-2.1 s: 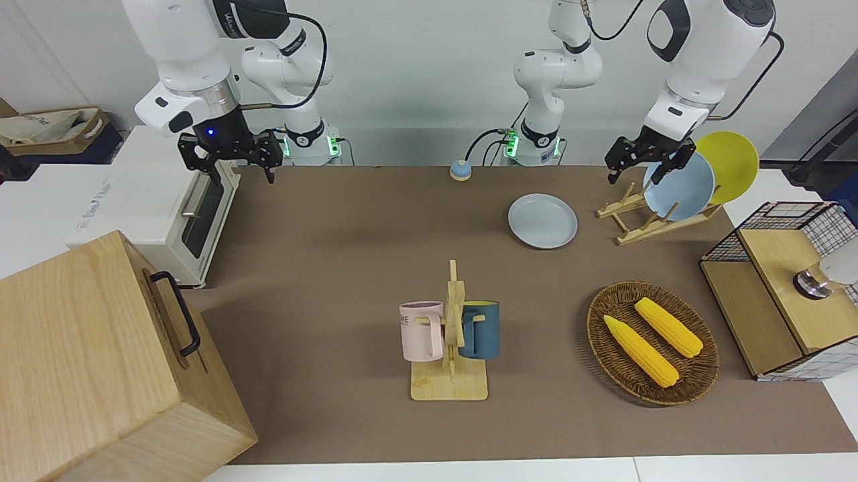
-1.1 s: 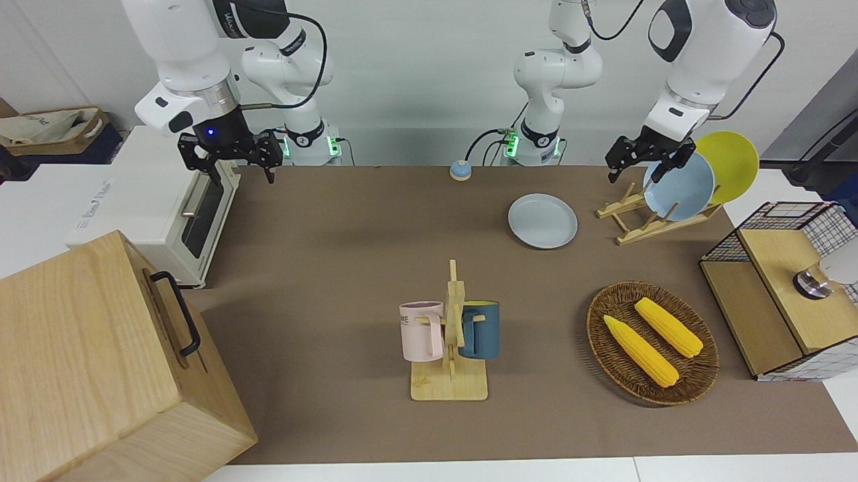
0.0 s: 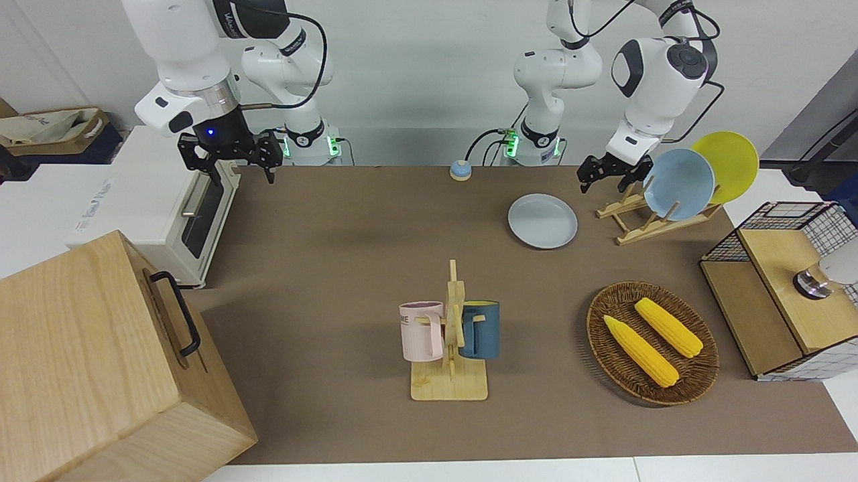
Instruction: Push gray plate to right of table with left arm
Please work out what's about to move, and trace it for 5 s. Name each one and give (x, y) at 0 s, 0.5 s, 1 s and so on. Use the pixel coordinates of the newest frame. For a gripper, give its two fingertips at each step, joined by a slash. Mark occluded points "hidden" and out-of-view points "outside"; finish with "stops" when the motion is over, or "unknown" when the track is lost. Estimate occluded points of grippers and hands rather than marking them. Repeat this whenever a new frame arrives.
gray plate: (543, 221) (543, 221) (543, 221) (543, 221) (543, 221) (536, 222) (525, 225) (513, 227) (478, 229) (438, 231) (405, 235)
robot's left gripper: (583, 191)/(618, 190) (577, 194)/(610, 192) (569, 205)/(601, 203) (564, 214)/(595, 212) (559, 221)/(589, 219) (564, 224)/(581, 223) (571, 225)/(572, 224) (550, 227)/(550, 227) (506, 229)/(507, 229) (467, 228)/(467, 228) (425, 231)/(425, 231)

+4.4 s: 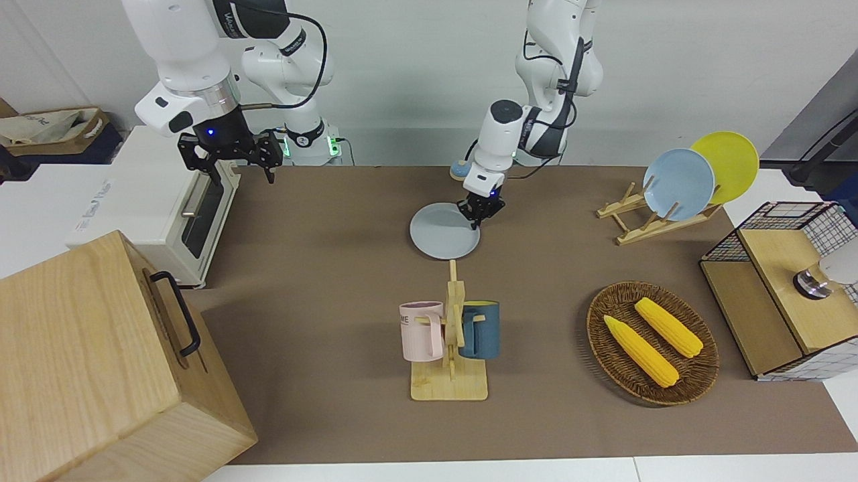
gray plate: (445, 230) (411, 234) (377, 239) (346, 242) stops
robot's left gripper: (474, 228)/(475, 228) (432, 230)/(433, 230) (394, 232)/(394, 232) (379, 239)/(379, 239) (371, 242)/(388, 239) (368, 242)/(399, 235) (385, 236)/(418, 229) (438, 224)/(472, 217) (496, 209)/(531, 204) (552, 199)/(589, 197) (587, 180)/(626, 178)

